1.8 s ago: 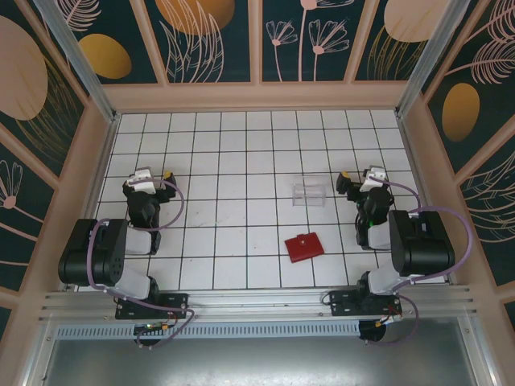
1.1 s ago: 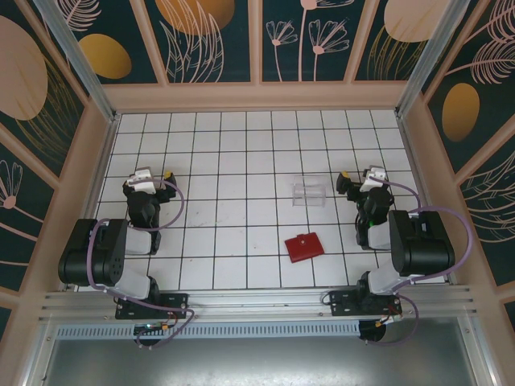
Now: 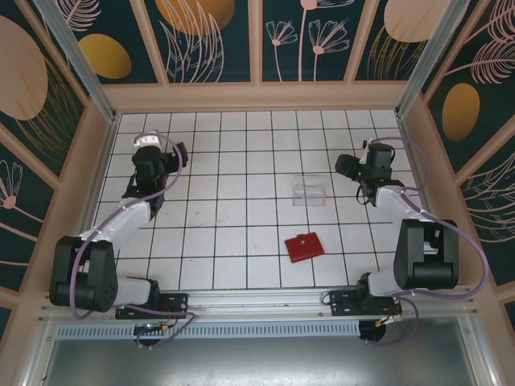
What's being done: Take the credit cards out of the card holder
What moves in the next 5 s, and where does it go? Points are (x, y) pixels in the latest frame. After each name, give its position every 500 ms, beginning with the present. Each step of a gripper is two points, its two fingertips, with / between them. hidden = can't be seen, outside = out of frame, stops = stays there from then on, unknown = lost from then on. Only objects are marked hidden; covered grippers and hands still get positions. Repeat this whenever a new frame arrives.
clear acrylic card stand: (309, 191) (309, 191) (307, 191) (298, 188) (271, 184) (260, 183) stops
red card holder: (304, 247) (304, 247) (304, 247) (304, 247) (304, 247) (304, 247) (304, 247) (305, 248) (307, 249) (305, 243) (302, 233)
robot's left gripper: (148, 152)/(176, 145) (188, 169)/(213, 165) (180, 166)/(208, 165) (173, 171)/(202, 172) (167, 177)/(197, 178) (167, 176)/(196, 178) (167, 176)/(196, 178) stops
robot's right gripper: (342, 161)/(361, 167) (324, 179)/(336, 181) (323, 182)/(328, 183) (313, 180)/(315, 180) (281, 172)/(283, 172) (270, 170)/(276, 171) (277, 170)/(286, 171) (294, 211)/(310, 215) (293, 249)/(319, 260) (291, 242)/(318, 251) (286, 219)/(313, 227)

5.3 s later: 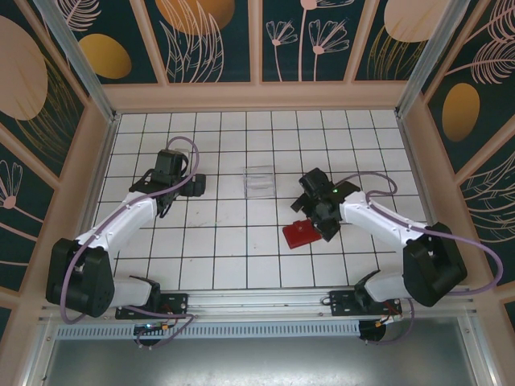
red card holder: (302, 233) (302, 233) (297, 232) (281, 229) (263, 226) (262, 228) (260, 230) (260, 231) (260, 231) (262, 233) (266, 237)
robot's left gripper: (170, 177)/(198, 180) (171, 175)/(200, 178) (173, 175)/(201, 178) (179, 175)/(207, 174) (191, 192)/(217, 190) (200, 197)/(225, 195) (236, 210)/(250, 210) (251, 219)/(260, 220) (248, 219)/(257, 220) (256, 221)/(263, 229) (258, 232)/(261, 244)
robot's right gripper: (300, 211)/(322, 232) (302, 219)/(315, 243) (297, 223)/(310, 242) (268, 216)/(287, 222) (250, 225)/(271, 224) (250, 216)/(275, 217) (267, 226)/(280, 230) (266, 229)/(275, 231) (267, 231)/(272, 232) (271, 233)/(272, 233) (275, 237)/(276, 237)

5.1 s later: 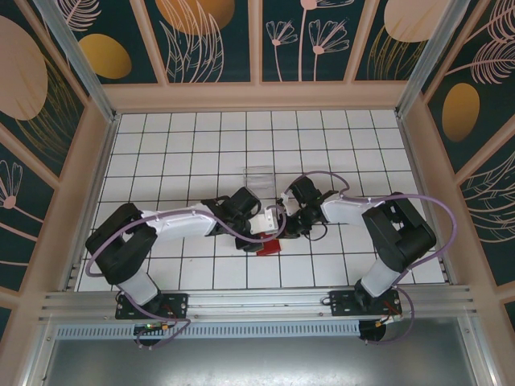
robot's left gripper: (259, 233)/(261, 245) (263, 231)/(265, 243) (264, 235)/(264, 240) (260, 234)/(261, 238) (259, 231)/(260, 240) (268, 228)/(269, 239) (269, 228)/(270, 240) (265, 231)/(267, 244) (266, 232)/(267, 239) (265, 234)/(265, 235) (260, 233)/(261, 233)

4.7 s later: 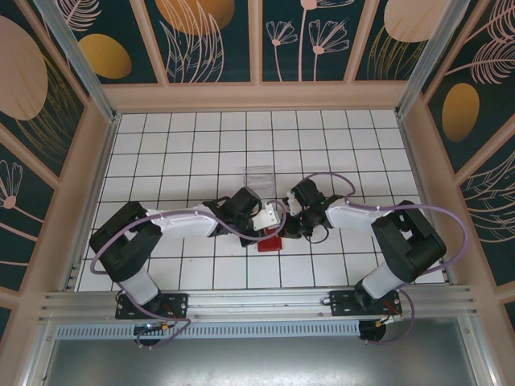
robot's left gripper: (263, 232)/(263, 234) (255, 234)/(255, 234) (249, 219)/(257, 226) (250, 216)/(261, 217) (255, 230)/(270, 230) (253, 231)/(258, 232) (249, 234)/(252, 234) (246, 237)/(246, 237) stops
robot's right gripper: (279, 235)/(280, 235) (280, 238)/(281, 238) (281, 238)/(286, 238) (287, 231)/(297, 232) (292, 226)/(302, 227) (293, 227)/(303, 229) (280, 227)/(293, 228) (270, 230)/(290, 229) (258, 236)/(286, 232) stops

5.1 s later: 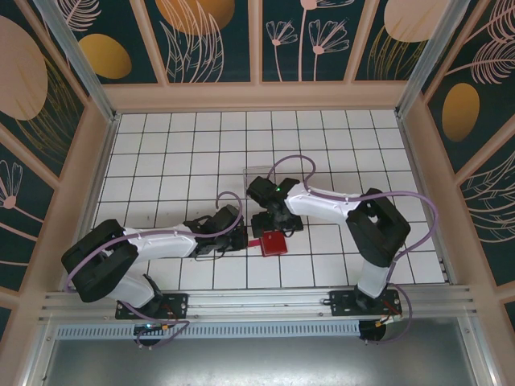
red card holder: (273, 239) (269, 240) (267, 237) stops
robot's left gripper: (244, 240)/(245, 240) (241, 238)/(241, 237) (230, 233)/(231, 233) (223, 230)/(224, 230) (223, 235)/(224, 235) (222, 219)/(228, 218) (238, 228)/(241, 227) (239, 236)/(244, 235) (239, 237)/(243, 236) (241, 233)/(247, 232) (244, 235)/(247, 235)
robot's right gripper: (262, 234)/(290, 229) (274, 227)/(295, 224) (281, 228)/(290, 228) (277, 226)/(286, 226) (278, 229)/(290, 229) (278, 223)/(293, 222) (266, 219)/(278, 219) (263, 235)/(272, 236) (263, 235)/(272, 235) stops

